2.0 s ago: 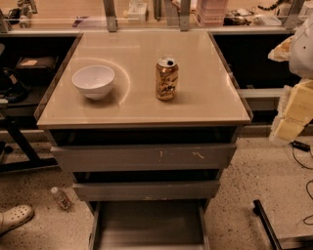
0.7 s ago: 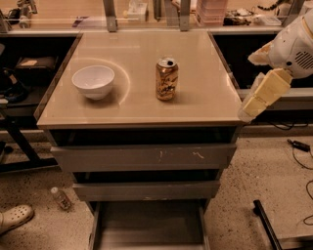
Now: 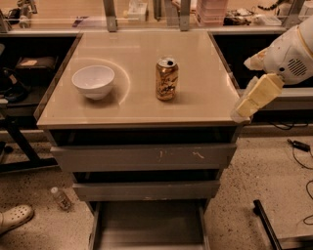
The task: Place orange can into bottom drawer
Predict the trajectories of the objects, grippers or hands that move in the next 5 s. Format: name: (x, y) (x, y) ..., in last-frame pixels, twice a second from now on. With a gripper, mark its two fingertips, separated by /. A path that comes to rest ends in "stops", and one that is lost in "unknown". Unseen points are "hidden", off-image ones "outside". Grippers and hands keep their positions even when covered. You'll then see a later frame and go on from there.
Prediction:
orange soda can: (167, 79) (167, 79) (167, 79) (167, 79) (167, 79) (167, 79) (167, 79) (167, 78) (166, 78) (167, 82) (174, 90)
robot gripper: (235, 117)/(246, 63) (210, 106)/(225, 62) (193, 100)/(208, 63) (192, 100)/(207, 61) (180, 98)/(197, 58) (164, 94)/(179, 54) (154, 93)/(167, 54) (152, 88)/(160, 60) (152, 83)/(157, 65) (154, 87)/(159, 68) (162, 94)/(167, 74)

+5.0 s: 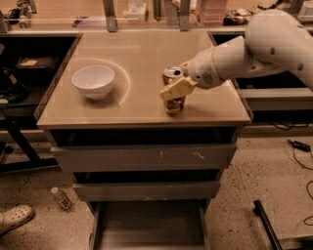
orange soda can: (174, 90) (183, 102) (187, 113) (183, 136) (182, 160) (177, 177) (167, 191) (161, 204) (157, 214) (157, 216) (156, 218)
robot gripper: (162, 94)/(167, 74) (168, 107)/(174, 85) (171, 118)/(177, 94) (164, 139)/(172, 116) (163, 162)/(171, 141) (159, 179)/(168, 158) (150, 192)/(159, 173) (146, 205)/(156, 188) (144, 215)/(154, 199) (144, 216)/(153, 201) (143, 218)/(152, 203)

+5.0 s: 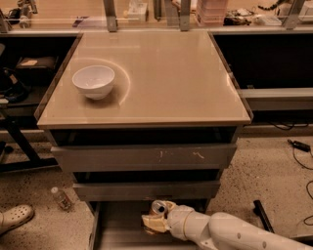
orange soda can: (156, 218) (155, 222) (154, 227) (152, 227) (151, 227) (150, 228) (147, 232) (148, 231) (148, 227) (147, 224) (147, 224)
robot gripper: (143, 218)/(152, 203) (143, 222)/(152, 208) (142, 227)/(152, 213) (141, 227)/(150, 214) (139, 227)/(149, 216) (137, 228)/(147, 218) (134, 232)/(145, 222) (135, 231)/(146, 221) (135, 227)/(146, 217) stops

